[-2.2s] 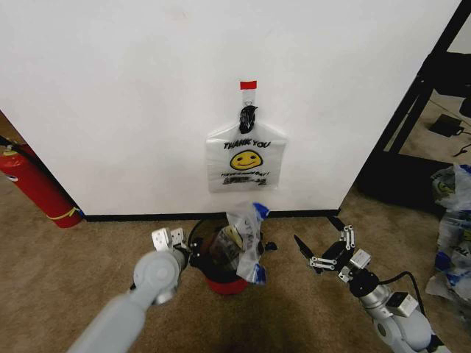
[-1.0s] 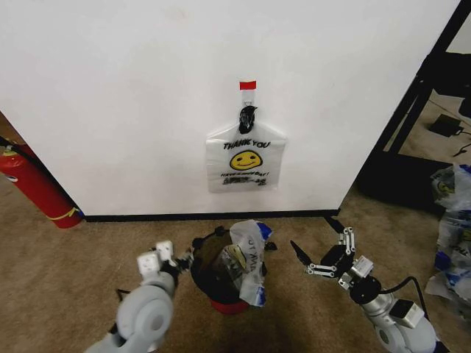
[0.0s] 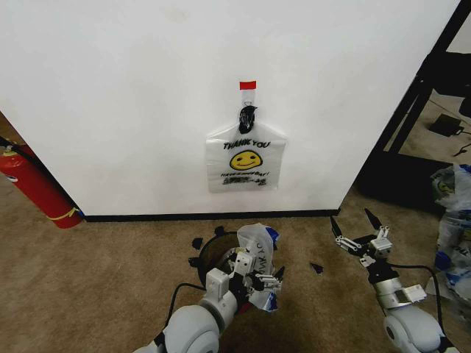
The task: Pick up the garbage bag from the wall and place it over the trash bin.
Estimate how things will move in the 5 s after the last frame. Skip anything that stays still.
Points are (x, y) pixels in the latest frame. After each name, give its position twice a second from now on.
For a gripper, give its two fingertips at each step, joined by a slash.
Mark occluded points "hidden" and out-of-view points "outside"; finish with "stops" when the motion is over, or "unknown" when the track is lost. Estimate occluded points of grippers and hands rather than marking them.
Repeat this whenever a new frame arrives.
robot's left gripper: (254, 254)/(283, 266) (254, 253)/(272, 259) (255, 257)/(257, 257) (245, 262)/(245, 263) (267, 264)/(267, 264) (266, 266)/(266, 266) (249, 264)/(249, 264) (251, 267)/(251, 267) (251, 267)/(251, 267) (251, 266)/(251, 266) (244, 264)/(244, 264)
robot's right gripper: (365, 210)/(335, 218) (359, 213)/(330, 222) (354, 215)/(325, 224) (339, 223)/(312, 234) (335, 230)/(309, 241) (331, 233)/(306, 245) (326, 235)/(302, 247) (292, 248)/(271, 260) (282, 247)/(264, 258) stops

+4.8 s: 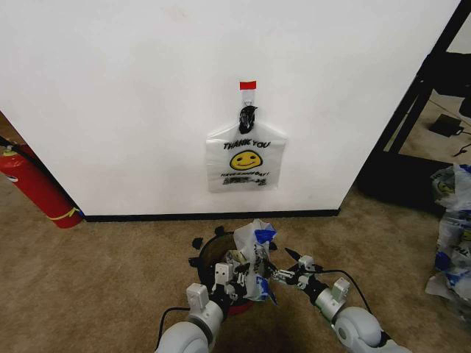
black mesh trash bin with red base: (235, 273) (235, 273) (235, 273) (235, 273) (235, 273) (235, 273) (235, 273) (235, 273) (235, 273) (235, 273) (239, 263)
robot's left gripper: (249, 265)/(249, 265) (236, 263)/(236, 263) (230, 267)/(230, 267) (230, 272)/(230, 272) (223, 270)/(223, 270) (226, 270)/(226, 270) (233, 269)/(233, 269) (231, 268)/(232, 268) stops
robot's right gripper: (285, 249)/(266, 258) (285, 249)/(267, 259) (287, 248)/(269, 258) (289, 250)/(271, 261) (290, 251)/(272, 262) (288, 245)/(270, 256) (283, 239)/(266, 251) (259, 246)/(249, 252) (262, 250)/(252, 255) (263, 255)/(252, 260) (257, 254)/(257, 254)

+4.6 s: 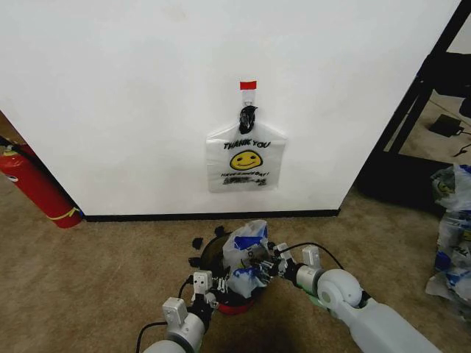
translucent plastic bag with blue tape: (245, 257) (247, 251) (250, 245) (249, 244) (251, 244) (256, 240) (259, 243) (258, 251) (257, 252) (255, 253) (254, 255)
black mesh trash bin with red base: (235, 273) (240, 261) (245, 249) (253, 246) (258, 243) (263, 239) (266, 243) (259, 251) (257, 252) (256, 254) (255, 256)
robot's left gripper: (229, 268)/(229, 268) (229, 266)/(229, 266) (222, 254)/(223, 254) (197, 246)/(197, 246) (208, 238)/(211, 239) (198, 235)/(217, 248) (228, 227)/(248, 260) (245, 236)/(246, 264) (242, 235)/(238, 251) (245, 235)/(241, 249) (242, 243)/(242, 246)
robot's right gripper: (262, 256)/(253, 260) (257, 252)/(257, 252) (271, 239)/(271, 239) (292, 237)/(292, 237) (286, 235)/(285, 235) (294, 228)/(294, 228) (295, 231)/(295, 231) (287, 230)/(287, 230) (284, 228)/(284, 228) (283, 231)/(283, 231) (281, 232)/(281, 232)

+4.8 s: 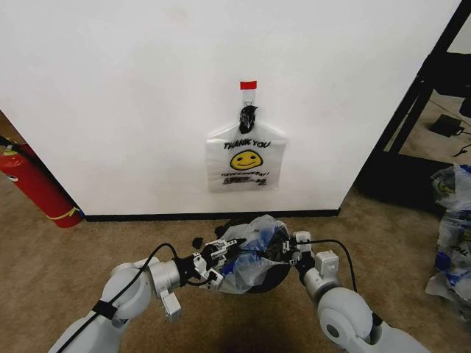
translucent plastic bag with blue tape: (255, 254) (253, 256) (251, 259) (250, 251) (249, 238) (248, 228) (247, 225) (246, 221) (245, 220) stops
black mesh trash bin with red base: (255, 254) (255, 258) (256, 261) (253, 256) (248, 245) (245, 237) (245, 233) (245, 230) (244, 229) stops
robot's left gripper: (243, 240)/(241, 248) (243, 250)/(243, 250) (225, 225)/(225, 225) (207, 219)/(207, 219) (212, 228)/(212, 228) (193, 209)/(206, 214) (161, 230)/(190, 226) (215, 248)/(240, 241) (234, 242)/(258, 237) (237, 238)/(258, 233) (244, 236)/(253, 235)
robot's right gripper: (282, 232)/(282, 232) (282, 232)/(282, 232) (275, 232)/(275, 232) (278, 231)/(278, 231) (278, 222)/(278, 222) (279, 216)/(279, 216) (294, 217)/(294, 217) (285, 228)/(285, 228) (276, 227)/(276, 227) stops

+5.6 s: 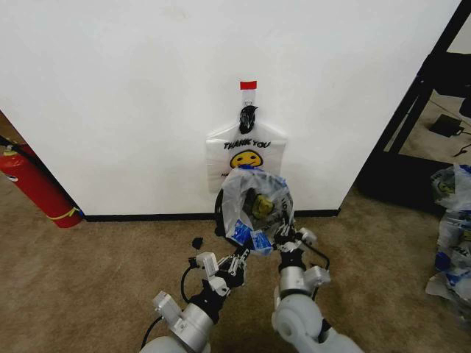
translucent plastic bag with blue tape: (257, 210) (261, 205) (265, 200) (272, 197) (272, 195) (273, 196) (273, 200) (272, 204) (263, 211) (256, 217) (256, 218)
black mesh trash bin with red base: (253, 210) (258, 207) (263, 203) (270, 199) (271, 195) (276, 196) (276, 198) (274, 200) (264, 206) (256, 210) (257, 210)
robot's left gripper: (251, 241)/(251, 241) (245, 243)/(245, 243) (232, 236)/(232, 236) (222, 230)/(222, 230) (220, 233)/(224, 233) (205, 227)/(228, 238) (211, 226)/(240, 247) (212, 222)/(243, 242) (212, 215)/(238, 227) (215, 214)/(225, 219) (218, 216)/(218, 216)
robot's right gripper: (286, 212)/(286, 212) (290, 202)/(290, 202) (294, 199)/(294, 198) (305, 200)/(305, 200) (303, 197)/(303, 197) (310, 193)/(310, 193) (304, 195)/(304, 195) (308, 196)/(308, 196) (289, 204)/(289, 204) stops

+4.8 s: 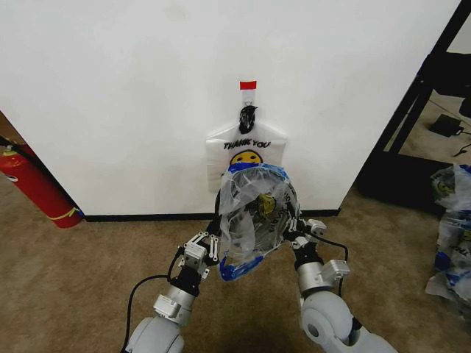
translucent plastic bag with blue tape: (257, 217) (255, 218) (248, 218) (250, 206) (264, 190) (263, 193) (258, 192) (255, 192) (255, 193) stops
black mesh trash bin with red base: (257, 210) (258, 210) (252, 214) (254, 201) (267, 190) (266, 193) (261, 193) (260, 193) (258, 194) (257, 196) (255, 197)
robot's left gripper: (219, 216)/(219, 216) (208, 212)/(209, 212) (207, 216)/(207, 216) (195, 216)/(205, 218) (202, 246)/(226, 254) (212, 236)/(238, 240) (222, 234)/(244, 232) (230, 233)/(242, 232) (238, 235)/(238, 235) (251, 253)/(251, 253) (223, 236)/(224, 237)
robot's right gripper: (291, 203)/(290, 203) (292, 206)/(292, 206) (285, 207)/(285, 206) (287, 201)/(287, 201) (302, 202)/(302, 202) (301, 205)/(301, 205) (295, 204)/(295, 204) (293, 204)/(293, 204) (294, 202)/(294, 202) (291, 202)/(291, 202) (290, 206)/(290, 206)

